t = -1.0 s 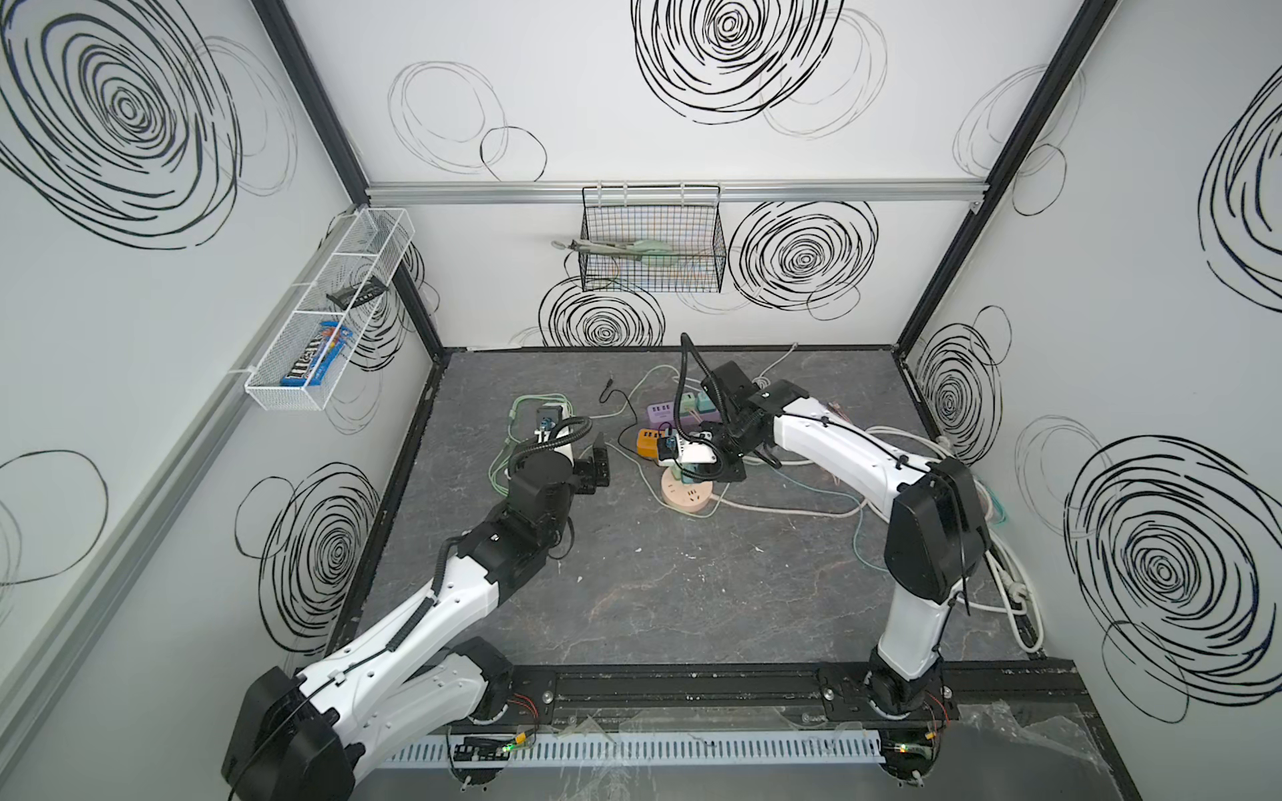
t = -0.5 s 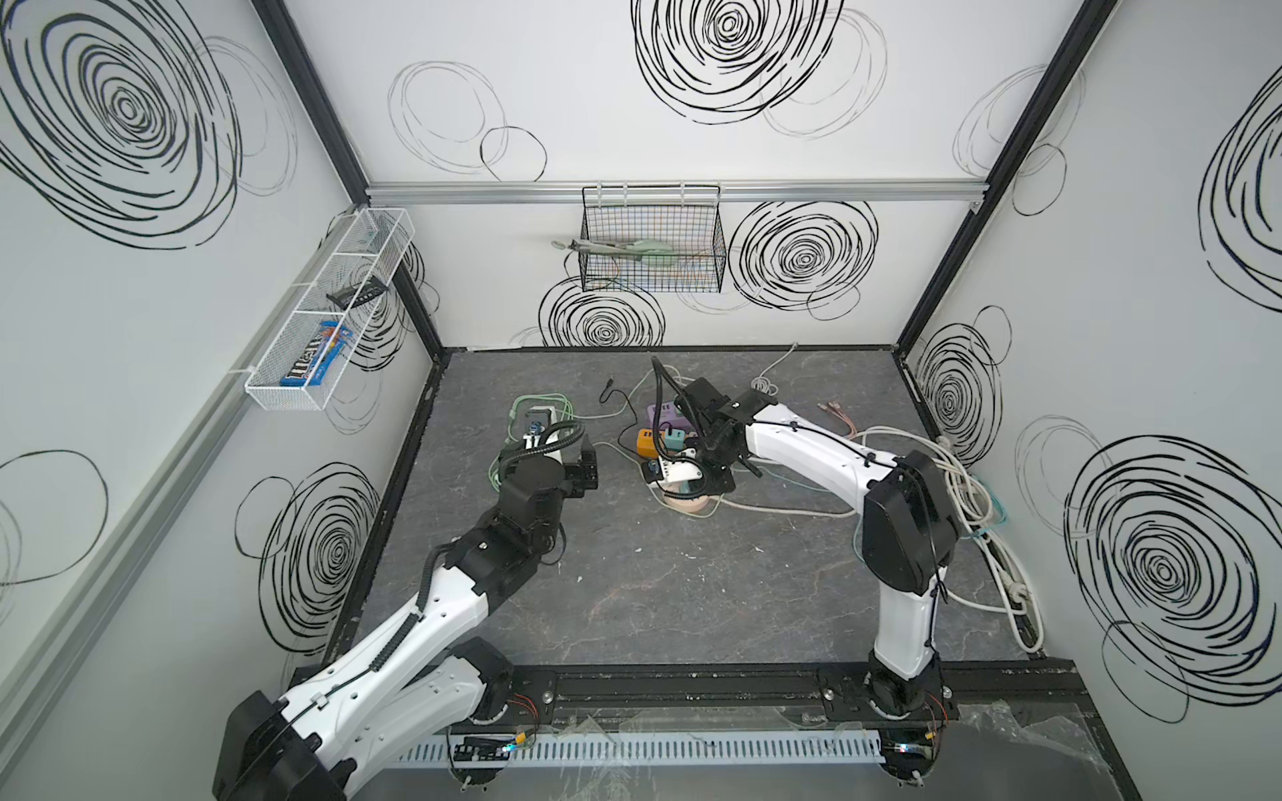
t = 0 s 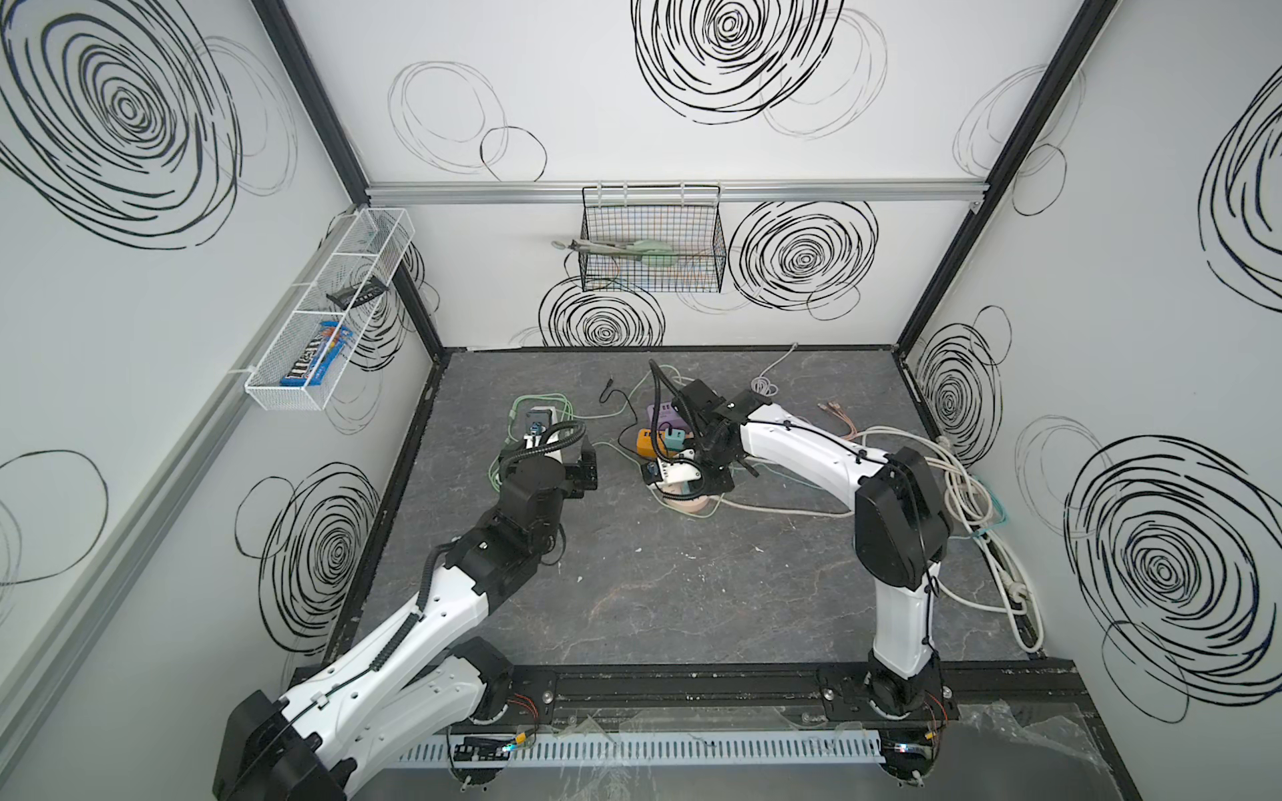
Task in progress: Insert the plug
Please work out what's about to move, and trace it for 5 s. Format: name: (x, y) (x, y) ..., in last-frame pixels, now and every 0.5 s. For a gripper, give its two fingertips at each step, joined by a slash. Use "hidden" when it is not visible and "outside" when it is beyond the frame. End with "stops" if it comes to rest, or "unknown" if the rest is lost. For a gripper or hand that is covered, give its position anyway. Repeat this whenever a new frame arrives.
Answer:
left gripper: (527, 415)/(549, 415) (529, 415)/(551, 415) (529, 415)/(551, 415) (534, 415)/(555, 415) (535, 415)/(555, 415) (539, 415)/(559, 415) (539, 415)/(559, 415) (531, 413)/(552, 413) (510, 405)/(532, 403) (494, 413)/(516, 409) (481, 428)/(501, 424)
right gripper: (679, 489)/(699, 489) (679, 489)/(699, 489) (683, 492)/(703, 492) (685, 508)/(705, 508) (687, 514)/(707, 512) (687, 515)/(707, 513) (687, 515)/(707, 513) (689, 513)/(703, 505) (725, 455)/(739, 433) (789, 431)/(805, 410) (854, 443)/(871, 432)

